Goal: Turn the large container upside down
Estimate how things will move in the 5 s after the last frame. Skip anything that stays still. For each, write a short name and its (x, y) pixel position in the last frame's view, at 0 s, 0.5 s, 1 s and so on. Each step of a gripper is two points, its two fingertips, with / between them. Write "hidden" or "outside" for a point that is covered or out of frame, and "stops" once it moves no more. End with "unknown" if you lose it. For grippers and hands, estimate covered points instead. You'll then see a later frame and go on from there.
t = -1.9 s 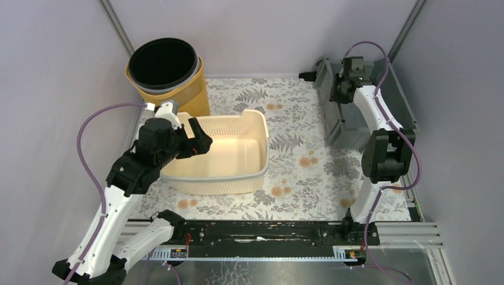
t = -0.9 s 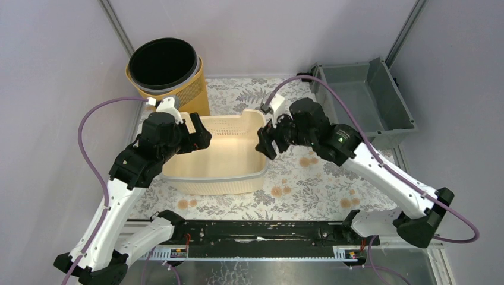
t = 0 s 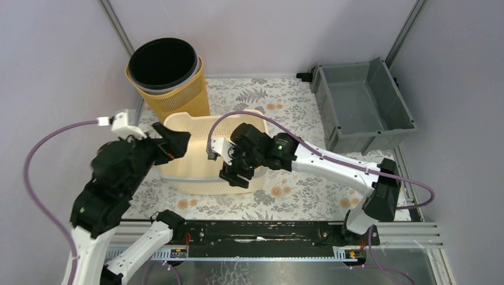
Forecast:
cream perforated basket: (216, 154) (216, 154) (216, 154) (218, 154) (221, 154) (233, 146) (249, 128) (245, 124) (233, 136) (231, 143) (231, 143)
robot's left gripper: (168, 138)/(190, 132) (160, 139)/(179, 140) (162, 140)/(182, 142) (163, 139)/(183, 142) (164, 139)/(184, 141) (164, 139)/(183, 141) (160, 138)/(180, 141) (157, 137)/(178, 137) (161, 137)/(182, 136) (164, 136)/(185, 135) (167, 137)/(189, 135)
robot's right gripper: (231, 185)/(234, 167) (221, 195)/(222, 180) (217, 194)/(217, 184) (217, 187)/(217, 185) (217, 184)/(218, 181) (223, 174)/(224, 171) (234, 146)/(236, 144) (241, 117)/(243, 117) (229, 118)/(230, 119) (234, 119)/(236, 125) (231, 132)/(237, 144)

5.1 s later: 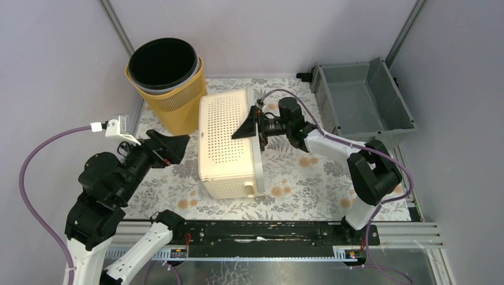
robot's left gripper: (168, 137)/(189, 135) (172, 137)/(194, 135) (174, 137)/(197, 135) stops
robot's right gripper: (233, 136)/(239, 148) (240, 137)/(246, 149) (241, 138)/(249, 148) (243, 138)/(253, 146) (237, 140)/(248, 145) (232, 146)/(244, 150) (228, 146)/(240, 150) (239, 137)/(245, 144) (238, 135)/(242, 141) (238, 136)/(239, 138) (235, 135)/(238, 139)

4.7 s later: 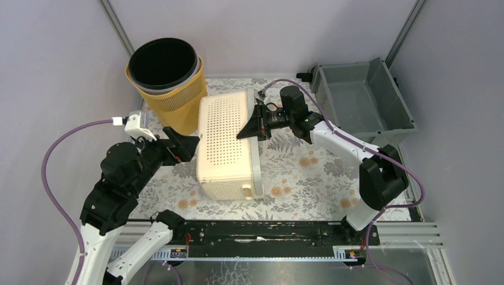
cream perforated basket: (230, 146) (228, 145) (222, 142) (208, 136) (199, 132) (194, 129) (199, 129) (201, 130) (203, 130) stops
yellow basket with nested black bin: (169, 85) (169, 85) (167, 84) (160, 81) (154, 76) (150, 73) stops
robot's right gripper: (237, 137)/(238, 139) (236, 136)/(236, 137) (230, 127)/(230, 129) (219, 115)/(218, 117) (204, 112)/(203, 114) (211, 121)/(210, 123) (220, 127)/(219, 129) (228, 133)/(227, 139) (232, 132)/(230, 140) (235, 133)/(234, 141) (237, 134)/(236, 142)

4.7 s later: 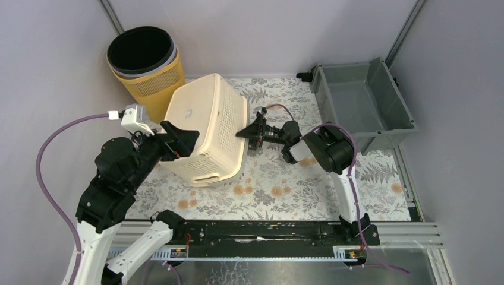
cream perforated basket: (206, 131) (207, 131) (208, 132) (210, 132) (211, 132) (212, 133) (213, 134) (216, 135) (219, 138) (225, 142) (231, 146)
robot's left gripper: (177, 133)/(199, 131) (179, 134)/(200, 132) (178, 134)/(200, 133) (178, 134)/(200, 133) (179, 135)/(201, 133) (181, 136)/(202, 134) (182, 137)/(203, 135) (183, 137)/(204, 135) (192, 141)/(214, 137) (191, 144)/(214, 139) (194, 149)/(216, 145)
robot's right gripper: (236, 134)/(235, 142) (239, 134)/(238, 142) (241, 137)/(241, 145) (245, 139)/(245, 147) (246, 140)/(246, 148) (247, 141)/(248, 150) (250, 144)/(251, 151) (253, 148)/(253, 153) (256, 152)/(256, 156) (262, 161)/(263, 165) (269, 162)/(270, 169)

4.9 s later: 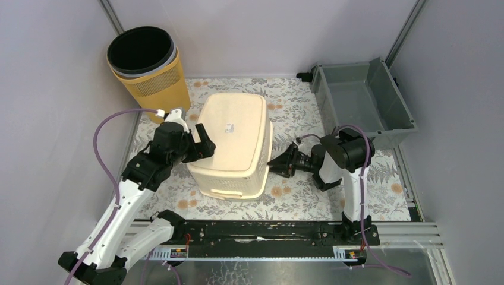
cream perforated basket: (231, 146) (232, 147) (232, 147) (232, 147) (232, 147) (232, 147) (237, 137) (245, 120) (248, 115) (253, 103) (252, 101)
robot's left gripper: (193, 149)/(216, 145) (198, 149)/(220, 145) (194, 150)/(216, 146) (190, 150)/(212, 146) (185, 147)/(207, 143) (179, 146)/(202, 141) (177, 147)/(200, 142) (183, 150)/(204, 145) (195, 149)/(216, 144) (202, 143)/(223, 138) (205, 138)/(226, 133)
robot's right gripper: (268, 163)/(269, 169) (271, 158)/(277, 165) (278, 153)/(288, 154) (259, 170)/(271, 164) (238, 208)/(244, 193) (220, 220)/(226, 204) (217, 209)/(225, 195) (240, 173)/(253, 164) (267, 149)/(282, 146) (289, 116)/(305, 118) (289, 116)/(304, 118)

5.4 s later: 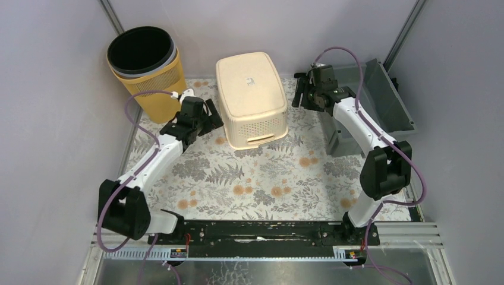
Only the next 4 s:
cream perforated basket: (252, 101) (256, 95) stops
robot's left gripper: (202, 127)/(222, 118) (205, 108)/(224, 98) (203, 96)/(221, 87) (202, 90)/(221, 80) (206, 106)/(225, 97) (200, 114)/(219, 107) (198, 121)/(217, 116) stops
robot's right gripper: (293, 103)/(309, 106) (290, 105)/(305, 108) (287, 106)/(301, 109) (290, 101)/(306, 102) (318, 103)/(338, 103) (323, 109)/(339, 110) (325, 119)/(334, 120) (323, 125)/(328, 125) (322, 125)/(325, 125)

